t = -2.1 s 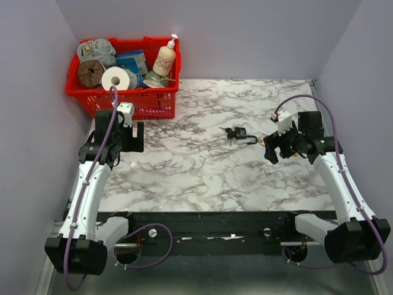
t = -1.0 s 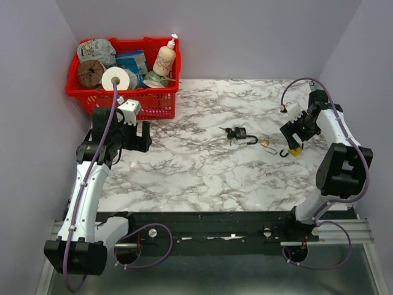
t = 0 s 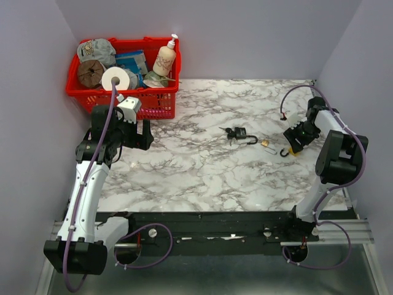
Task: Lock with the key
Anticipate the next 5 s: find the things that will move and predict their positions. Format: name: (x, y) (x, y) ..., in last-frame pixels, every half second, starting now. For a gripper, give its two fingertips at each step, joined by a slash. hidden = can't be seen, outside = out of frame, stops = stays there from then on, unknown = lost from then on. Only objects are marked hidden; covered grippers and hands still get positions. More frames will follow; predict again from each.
yellow padlock: (292, 152) (292, 152) (281, 144) (269, 135) (255, 148) (242, 160) (235, 166) (235, 166) (233, 166) (225, 164) (224, 155)
robot's left gripper: (133, 132)/(153, 138) (134, 131)/(153, 137) (136, 132)/(155, 137) (162, 133)/(174, 153) (218, 156)/(211, 175) (226, 165)/(216, 176) (230, 161)/(223, 169) (230, 163)/(226, 167) (226, 165)/(226, 165) (219, 162)/(219, 162) (213, 158)/(213, 158)
robot's right gripper: (294, 152)/(303, 145) (293, 156)/(300, 150) (291, 157)/(297, 152) (271, 143)/(277, 139) (245, 163)/(249, 162) (237, 170)/(243, 169) (236, 170)/(243, 169) (236, 171)/(242, 170) (234, 171)/(242, 168) (241, 158)/(252, 141) (248, 162)/(250, 134)

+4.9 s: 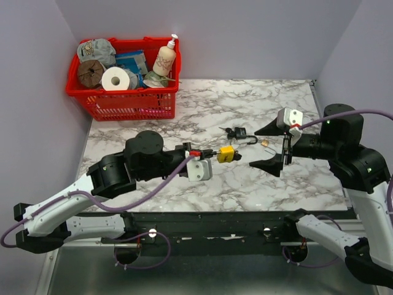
yellow padlock: (223, 154) (224, 156) (224, 157) (224, 158) (224, 157) (224, 157) (223, 158) (224, 158) (222, 155) (213, 141) (202, 117)
robot's left gripper: (213, 155)/(213, 155) (210, 157)/(210, 157) (213, 163)/(213, 163) (213, 158)/(213, 158) (213, 157)/(213, 157) (216, 156)/(216, 156) (218, 156)/(218, 156) (219, 157)/(219, 157) (216, 154)/(216, 154) (198, 123)/(206, 133) (187, 117)/(194, 114)
robot's right gripper: (249, 161)/(254, 133) (241, 174)/(236, 146) (228, 173)/(225, 146) (225, 167)/(224, 153) (224, 166)/(223, 157) (223, 167)/(222, 159) (223, 169)/(222, 161) (221, 168)/(220, 161) (220, 167)/(219, 159) (209, 147)/(211, 140) (198, 124)/(203, 118)

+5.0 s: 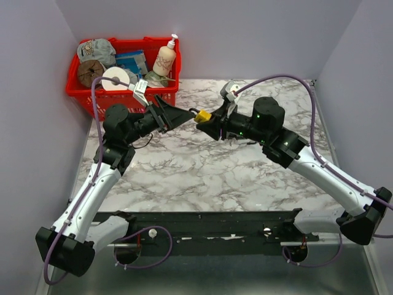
yellow padlock: (201, 116) (196, 116) (193, 112) (193, 112) (193, 112) (187, 116) (186, 118) (185, 121) (184, 121) (166, 120) (152, 124)
small metal keys: hidden hidden hidden hidden hidden (195, 124) (195, 125) (195, 126) (195, 127) (192, 136) (188, 148)
robot's left gripper: (187, 117)/(194, 113) (192, 117)/(197, 111) (193, 118)/(197, 113) (195, 115)/(198, 109) (193, 113)/(195, 109) (187, 116)/(189, 111) (186, 117)/(188, 113) (187, 120)/(189, 116) (186, 120)/(188, 115) (169, 113)/(171, 108) (148, 125)/(154, 123)
robot's right gripper: (197, 125)/(201, 118) (189, 122)/(195, 115) (188, 121)/(193, 114) (188, 119)/(194, 113) (188, 119)/(194, 113) (192, 127)/(202, 114) (195, 129)/(201, 119) (192, 129)/(196, 122) (194, 126)/(194, 126) (198, 129)/(198, 129) (187, 151)/(187, 151)

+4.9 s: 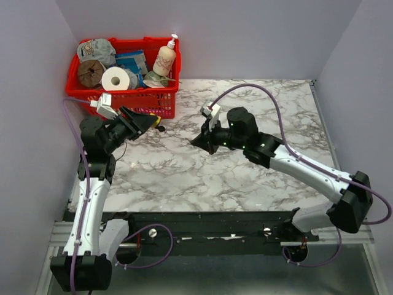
yellow padlock: (154, 120) (149, 136) (147, 138) (146, 138) (146, 139) (154, 138) (164, 142) (173, 157) (177, 162) (179, 164) (179, 166)
small metal keys: (191, 142) (179, 164) (168, 162) (161, 160) (164, 163) (165, 164) (165, 164) (165, 164) hidden hidden hidden
robot's left gripper: (151, 119)/(156, 116) (144, 135)/(152, 134) (143, 137)/(151, 135) (141, 137)/(149, 134) (141, 137)/(149, 134) (148, 138)/(155, 136) (166, 139)/(167, 139) (177, 157)/(176, 159) (183, 163)/(181, 164) (184, 163)/(182, 165) (184, 165)/(182, 168)
robot's right gripper: (192, 142)/(192, 142) (181, 165)/(181, 165) (168, 162)/(168, 162) (161, 158)/(161, 158) (163, 161)/(167, 163) (162, 154)/(174, 153) (203, 170)/(208, 147) (192, 182)/(191, 152) (182, 185)/(182, 155) (181, 186)/(180, 157) (180, 179)/(180, 161)

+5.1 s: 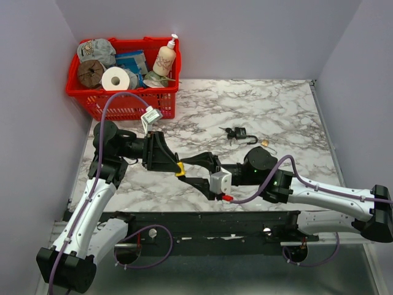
yellow padlock: (179, 167) (179, 167) (174, 164) (166, 159) (156, 157) (147, 162) (148, 163) stops
robot's left gripper: (184, 166)/(182, 168) (184, 165)/(182, 168) (184, 166)/(183, 169) (181, 161)/(182, 163) (151, 156)/(160, 156) (143, 165)/(153, 166) (146, 164)/(155, 164) (146, 163)/(156, 163) (141, 154)/(160, 154) (138, 128)/(158, 136) (159, 133)/(172, 146)
robot's right gripper: (180, 179)/(180, 161) (179, 177)/(179, 161) (179, 175)/(179, 161) (181, 182)/(182, 155) (203, 167)/(210, 142) (215, 164)/(225, 141) (216, 165)/(226, 142) (217, 167)/(226, 144) (220, 162)/(230, 140) (234, 146)/(247, 130) (242, 147)/(246, 130)

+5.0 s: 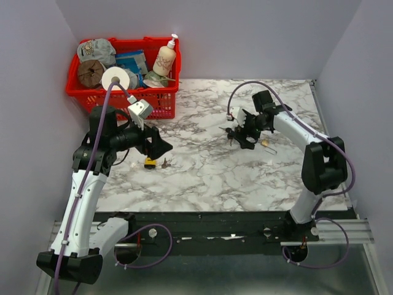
black padlock with keys: (242, 135) (242, 135) (242, 135) (242, 135) (242, 135) (233, 146) (225, 148) (220, 143) (220, 146) (219, 149) (219, 151)
robot's left gripper: (159, 133)/(172, 146) (162, 133)/(175, 146) (164, 133)/(176, 146) (164, 134)/(176, 147) (164, 135)/(176, 147) (164, 137)/(176, 148) (165, 146)/(177, 151) (175, 136)/(188, 150) (199, 142)/(201, 161) (210, 150)/(207, 164) (212, 154)/(207, 167)
robot's right gripper: (242, 147)/(246, 130) (240, 135)/(241, 119) (240, 137)/(241, 121) (239, 138)/(239, 123) (238, 141)/(237, 128) (230, 149)/(230, 139) (219, 148)/(224, 141) (216, 137)/(226, 137) (216, 135)/(228, 140) (216, 142)/(226, 148) (215, 141)/(225, 147)

